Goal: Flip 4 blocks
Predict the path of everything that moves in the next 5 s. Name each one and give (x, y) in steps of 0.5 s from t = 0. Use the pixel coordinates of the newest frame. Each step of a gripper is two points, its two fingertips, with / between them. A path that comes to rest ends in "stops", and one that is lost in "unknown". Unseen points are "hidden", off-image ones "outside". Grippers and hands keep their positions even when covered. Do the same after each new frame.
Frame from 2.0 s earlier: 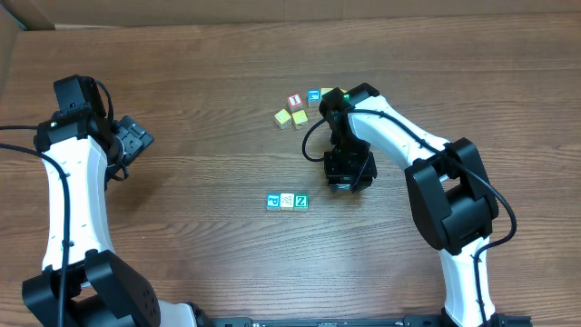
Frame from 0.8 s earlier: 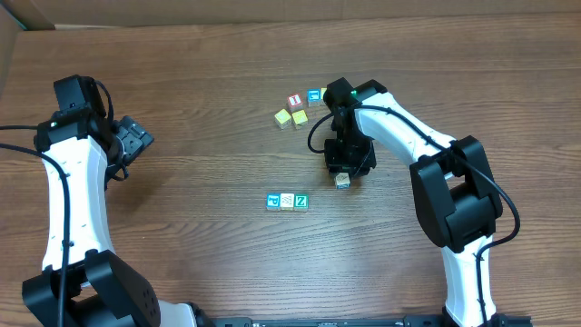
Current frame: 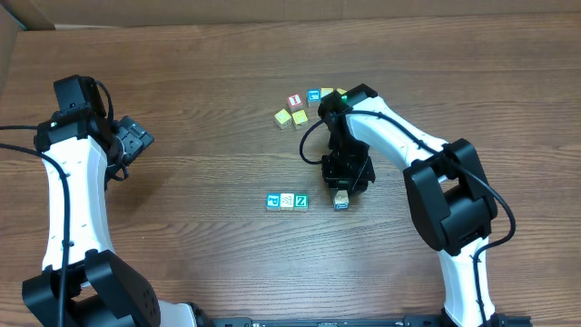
white picture block with blue side: (340, 200) (332, 198) (325, 199) (324, 199) (322, 199) (318, 200) stops
robot's right gripper: (334, 198)/(348, 198) (325, 198)/(339, 198) (318, 198)/(333, 198) (315, 196)/(331, 197) (311, 197)/(326, 199) (313, 194)/(329, 196) (336, 187)/(338, 187) (337, 196)/(337, 196) (332, 199)/(332, 199) (327, 204)/(327, 204) (326, 204)/(326, 204)

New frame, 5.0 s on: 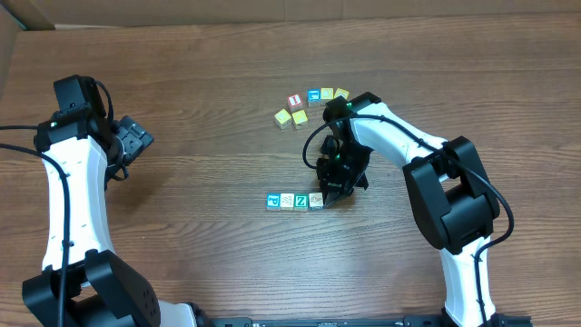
robot's right gripper: (326, 204)/(326, 204) (325, 205)/(325, 205) (328, 201)/(329, 201) (319, 180)/(319, 180) (319, 185)/(319, 185) (312, 188)/(312, 188) (308, 191)/(308, 191) (332, 184)/(334, 184) (332, 196)/(333, 196) (324, 202)/(326, 202) (323, 202)/(325, 202)

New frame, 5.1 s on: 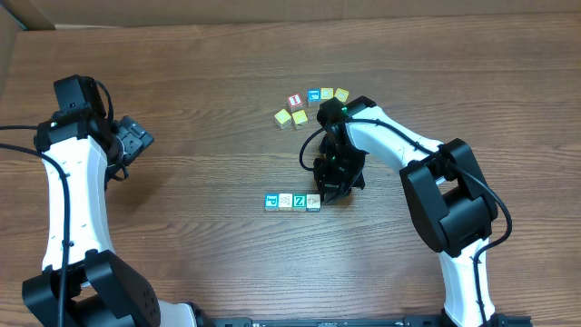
robot's left gripper: (107, 180)/(140, 145) (107, 180)/(140, 145) (107, 180)/(140, 145) (107, 180)/(140, 145) (107, 180)/(140, 145) (107, 180)/(140, 145) (106, 175)/(138, 140) (142, 162)/(167, 125) (201, 176)/(242, 154) (217, 176)/(217, 176) (232, 208)/(232, 208)
robot's right gripper: (324, 202)/(326, 202) (332, 197)/(335, 197) (333, 195)/(340, 195) (333, 195)/(339, 195) (333, 195)/(339, 195) (334, 197)/(340, 198) (332, 195)/(340, 196) (328, 194)/(340, 196) (341, 190)/(348, 192) (350, 187)/(350, 187) (348, 186)/(348, 186)

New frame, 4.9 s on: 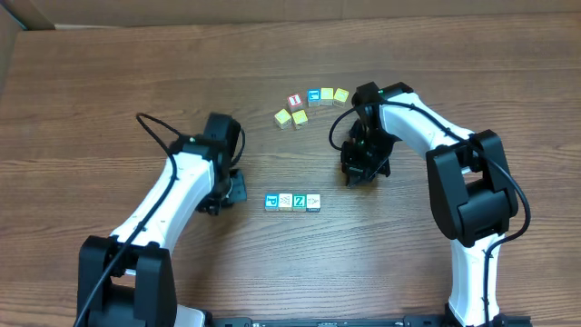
blue P block: (271, 202) (271, 202) (271, 202) (271, 202) (271, 202) (271, 202) (271, 202) (271, 202) (271, 202) (273, 193) (273, 190)
robot's left gripper: (225, 204)/(225, 204) (234, 194)/(234, 194) (235, 192)/(235, 192) (235, 189)/(236, 189) (242, 201)/(242, 201) (256, 200)/(256, 200) (259, 201)/(259, 201) (258, 207)/(258, 207) (261, 204)/(261, 204) (264, 194)/(264, 194) (264, 188)/(264, 188)
robot's right gripper: (348, 186)/(348, 186) (361, 154)/(361, 154) (347, 160)/(347, 160) (344, 186)/(344, 186) (343, 191)/(343, 191) (340, 197)/(340, 197) (332, 201)/(332, 201) (328, 202)/(328, 202) (322, 204)/(322, 204) stops

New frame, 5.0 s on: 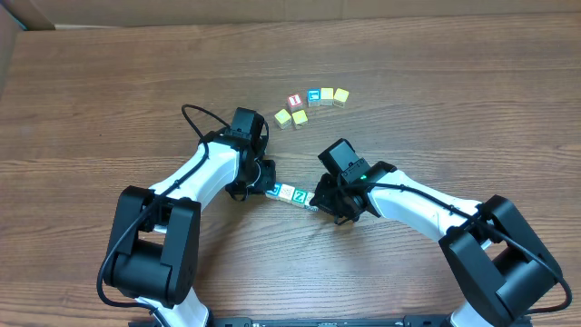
white picture block with blue side: (312, 203) (309, 203) (296, 209) (290, 208) (283, 207) stops
blue P block: (273, 190) (275, 183) (274, 175) (275, 173) (276, 170) stops
white patterned block: (286, 193) (286, 189) (281, 186) (280, 184) stops
green Z block: (299, 198) (298, 196) (289, 197) (285, 196) (281, 194) stops
robot's left gripper: (264, 188)/(264, 188) (267, 176)/(267, 176) (267, 167)/(267, 167) (269, 161)/(269, 161) (271, 157)/(271, 157) (272, 155)/(272, 155) (272, 154)/(272, 154) (238, 100)/(238, 100) (214, 144)/(215, 144) (224, 170)/(224, 170) (244, 169)/(244, 169)
robot's right gripper: (322, 205)/(322, 206) (319, 208)/(319, 208) (302, 218)/(302, 218) (294, 219)/(294, 219) (285, 219)/(286, 219) (280, 219)/(281, 220) (279, 218)/(279, 218) (270, 199)/(270, 199) (339, 168)/(344, 168) (368, 160)/(376, 161) (367, 158)/(377, 158)

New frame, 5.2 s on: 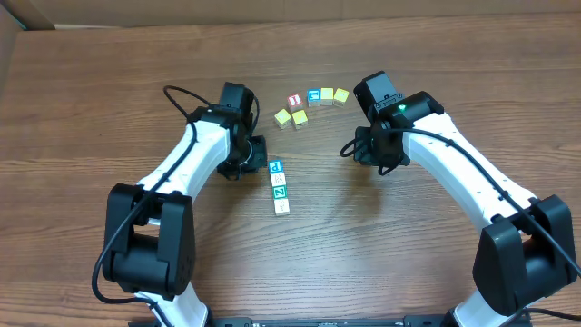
robot's left gripper: (254, 167)/(254, 167) (254, 172)/(254, 172) (261, 169)/(261, 169) (262, 167)/(262, 167) (263, 167)/(263, 167) (264, 167)/(264, 167) (264, 166)/(265, 166) (265, 166)/(266, 166) (265, 168)/(265, 168) stops

